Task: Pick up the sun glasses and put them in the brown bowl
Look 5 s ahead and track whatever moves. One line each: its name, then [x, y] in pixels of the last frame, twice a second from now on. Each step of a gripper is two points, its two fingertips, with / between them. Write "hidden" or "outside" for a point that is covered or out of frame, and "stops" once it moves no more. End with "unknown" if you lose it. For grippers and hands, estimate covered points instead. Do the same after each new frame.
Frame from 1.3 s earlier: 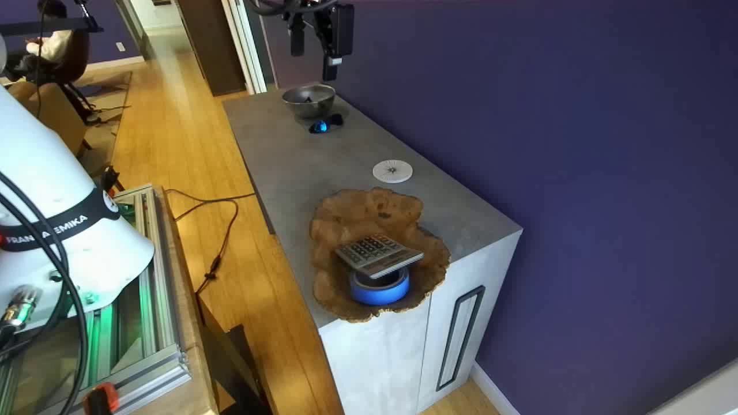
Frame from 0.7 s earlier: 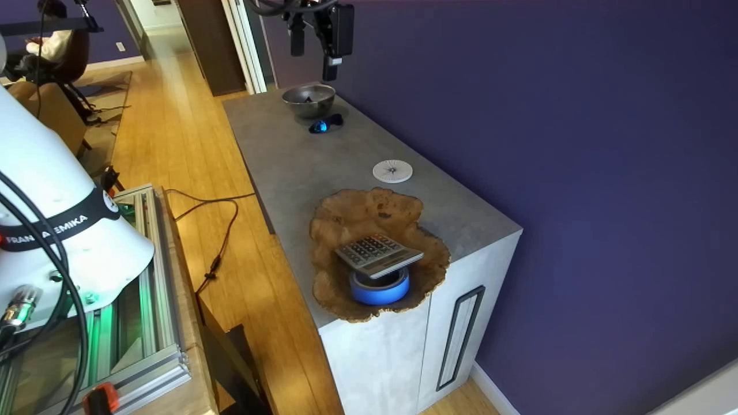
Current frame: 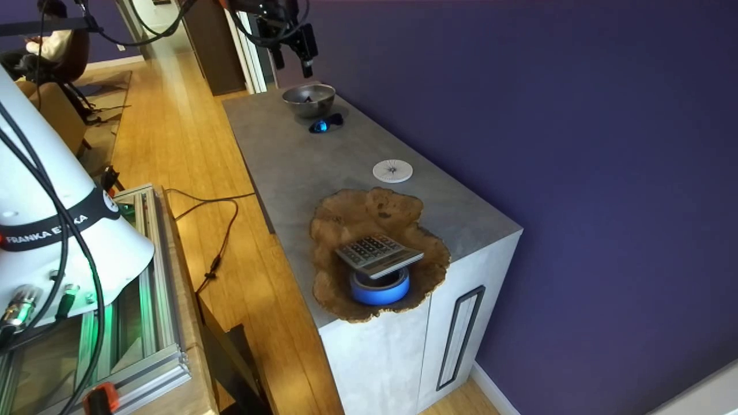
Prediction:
sunglasses with blue mirrored lenses: [326, 123] [326, 123] [326, 123] [326, 123] [326, 123] [326, 123] [327, 122] [326, 118] [324, 120] [318, 126] [330, 142]
gripper: [309, 77]/[283, 70] [298, 73]/[274, 67] [314, 85]/[295, 82] [314, 103]/[298, 102] [321, 110]/[306, 108] [331, 113]/[317, 110] [339, 125]/[331, 124] [335, 122]/[333, 121] [338, 115]/[337, 115] [316, 131]/[316, 132] [333, 147]/[333, 146]

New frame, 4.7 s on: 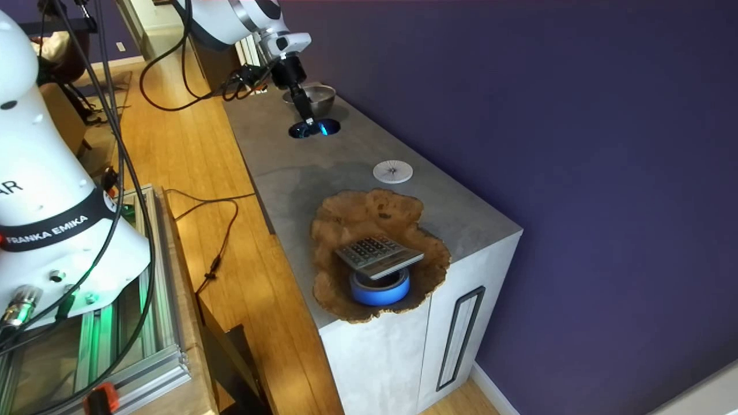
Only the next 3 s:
sunglasses with blue mirrored lenses: [315, 128] [337, 150] [332, 164] [332, 174] [345, 181] [357, 197] [363, 217]
gripper: [317, 132]/[317, 132] [342, 156]/[342, 155] [335, 172]/[335, 171] [332, 182]/[334, 181] [338, 189]/[340, 188] [356, 198]/[360, 196] [357, 180]/[366, 172]

